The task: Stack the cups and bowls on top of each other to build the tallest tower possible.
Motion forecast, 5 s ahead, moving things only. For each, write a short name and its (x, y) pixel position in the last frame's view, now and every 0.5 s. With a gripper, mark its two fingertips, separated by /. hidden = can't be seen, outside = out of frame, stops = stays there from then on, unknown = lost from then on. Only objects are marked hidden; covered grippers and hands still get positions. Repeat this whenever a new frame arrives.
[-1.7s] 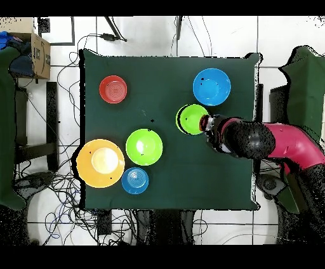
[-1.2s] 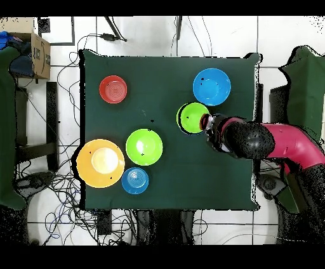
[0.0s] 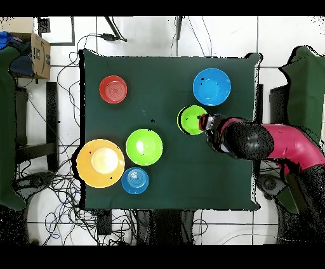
gripper: (202, 116)/(211, 118) (201, 116)/(211, 118) (204, 114)/(214, 117) (204, 108)/(214, 111) (192, 103)/(204, 105) (176, 101)/(189, 102) (162, 101)/(174, 102) (156, 95)/(168, 97) (152, 85)/(164, 88) (153, 79)/(164, 83) (149, 79)/(159, 84)

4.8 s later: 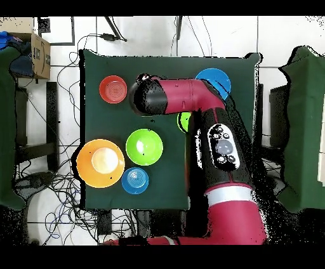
gripper: (151, 78)/(162, 83) (142, 79)/(151, 84) (136, 76)/(146, 81) (137, 71)/(146, 77) (134, 67)/(143, 73) (129, 73)/(138, 78) (128, 82)/(137, 87) (129, 90)/(138, 95) (130, 86)/(138, 91) (129, 84)/(137, 89) (126, 80)/(135, 85)

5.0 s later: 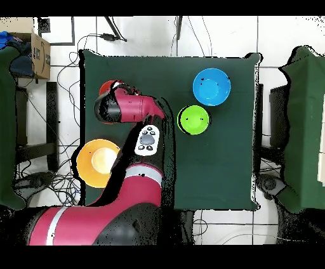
red cup: (113, 94) (113, 94) (113, 94) (113, 94) (113, 94) (114, 93) (116, 91) (117, 91) (117, 91) (124, 78) (120, 72)
gripper: (127, 81)/(136, 86) (124, 81)/(133, 86) (117, 83)/(126, 88) (117, 87)/(126, 91) (121, 89)/(130, 94) (124, 93)/(132, 97) (128, 98)/(132, 100) (129, 96)/(129, 96) (130, 97)/(130, 97) (138, 89)/(138, 89) (141, 76)/(141, 76)

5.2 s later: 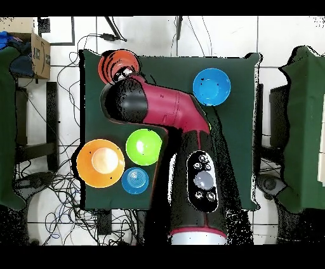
red cup: (119, 70) (131, 78) (155, 85) (165, 88) (170, 94) (173, 101) (176, 109) (181, 109) (183, 107) (182, 106) (187, 110)
gripper: (138, 76)/(138, 76) (148, 84)/(148, 84) (171, 92)/(171, 92) (184, 95)/(184, 95) (188, 97)/(188, 97) (191, 107)/(191, 107) (193, 114)/(193, 114) (199, 113)/(199, 113) (201, 111)/(201, 111) (199, 110)/(199, 110) (206, 114)/(206, 114)

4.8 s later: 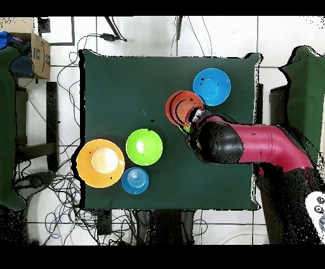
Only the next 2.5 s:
red cup: (185, 109) (191, 115) (189, 117) stops
gripper: (203, 112)/(203, 112) (208, 117)/(208, 117) (206, 118)/(206, 118) stops

